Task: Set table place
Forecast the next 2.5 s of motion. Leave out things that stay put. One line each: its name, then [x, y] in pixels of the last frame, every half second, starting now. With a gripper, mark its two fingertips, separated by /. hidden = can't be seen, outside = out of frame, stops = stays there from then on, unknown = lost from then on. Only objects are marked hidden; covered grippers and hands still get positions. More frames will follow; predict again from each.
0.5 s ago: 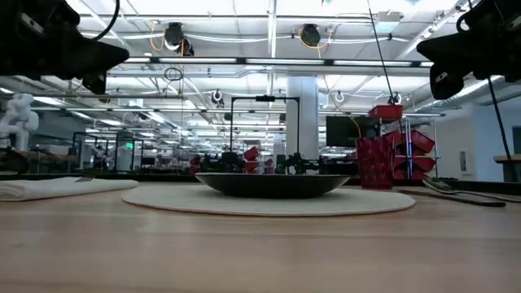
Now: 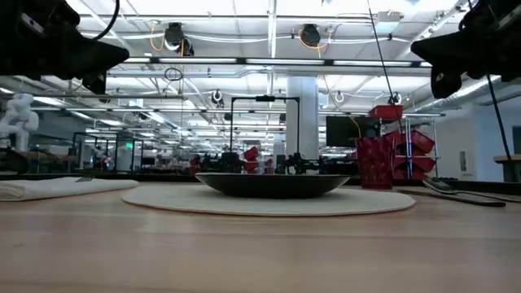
right gripper: [411, 47]/[437, 98] [409, 44]/[438, 94] [405, 56]/[438, 101] stops

